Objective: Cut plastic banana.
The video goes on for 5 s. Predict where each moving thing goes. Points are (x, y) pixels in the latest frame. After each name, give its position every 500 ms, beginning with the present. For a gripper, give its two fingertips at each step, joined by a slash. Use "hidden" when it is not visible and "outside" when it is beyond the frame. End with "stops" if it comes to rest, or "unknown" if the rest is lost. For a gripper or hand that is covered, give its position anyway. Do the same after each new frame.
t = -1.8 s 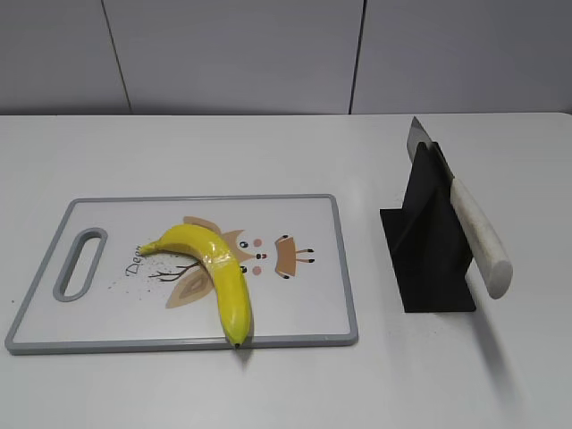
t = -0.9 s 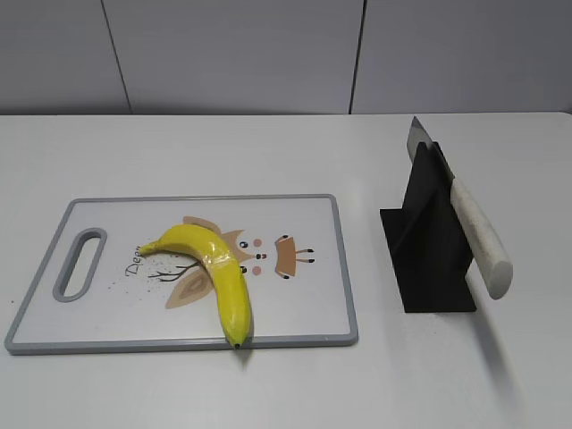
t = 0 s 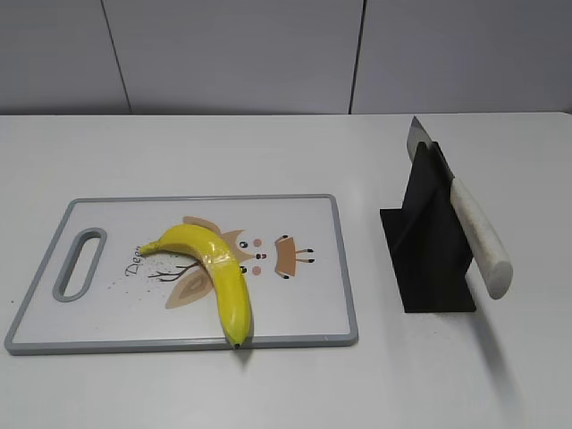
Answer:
knife with white handle: (459, 199) (459, 199) (459, 199) (459, 199) (459, 199) (459, 199) (459, 198) (466, 170) (479, 115) (470, 43) (361, 81)
robot's right gripper: outside outside outside outside (471, 229)/(538, 223) (452, 250)/(510, 243) (466, 266)/(489, 264) (464, 236)/(487, 235) (495, 127)/(520, 125) (511, 45)/(537, 43) (429, 24)/(447, 16)

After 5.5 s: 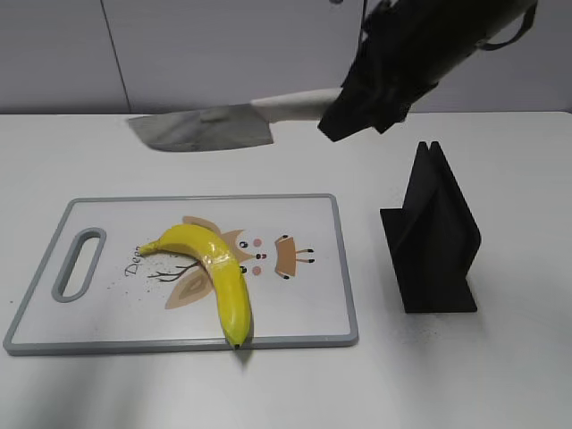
knife with white handle: (247, 121) (210, 191) (197, 191) (215, 208) (233, 233) (241, 233) (244, 168) (254, 131) (327, 110) (401, 93) (463, 97)
robot's left gripper: outside (118, 126)/(113, 179) (146, 185)/(139, 228) (154, 222)/(154, 222) (187, 264)/(187, 264) (187, 261)/(187, 261) (166, 190)/(166, 190) (139, 135)/(139, 148) (119, 55)/(134, 119) outside outside
robot's right gripper: (332, 127)/(338, 115) (323, 179)/(321, 166) (312, 179)/(310, 166) (333, 200)/(331, 187) (347, 262)/(345, 251) (352, 263)/(350, 251) (359, 191)/(357, 177) (374, 155)/(372, 139) (386, 153)/(387, 138) (441, 141)/(455, 133) (477, 150)/(498, 151)

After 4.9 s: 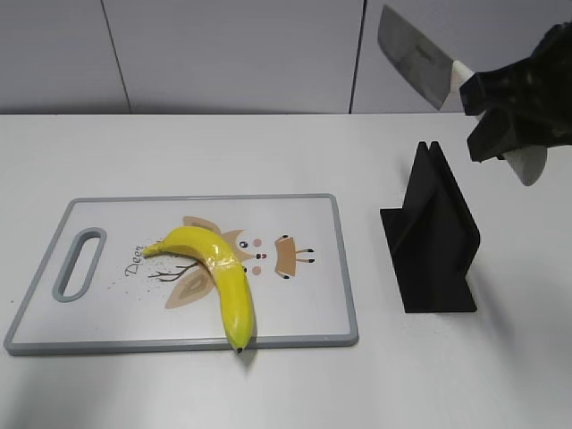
knife with white handle: (458, 91) (487, 128) (479, 145) (477, 146) (480, 137) (475, 143) (466, 163) (460, 187) (458, 196) stops
robot's right gripper: (473, 151)/(494, 150) (496, 183)/(518, 185) (494, 188)/(516, 190) (471, 220)/(491, 221) (484, 196)/(505, 197) (481, 198)/(502, 199) (469, 232)/(489, 232) (471, 261)/(510, 263) (499, 253)/outside outside outside

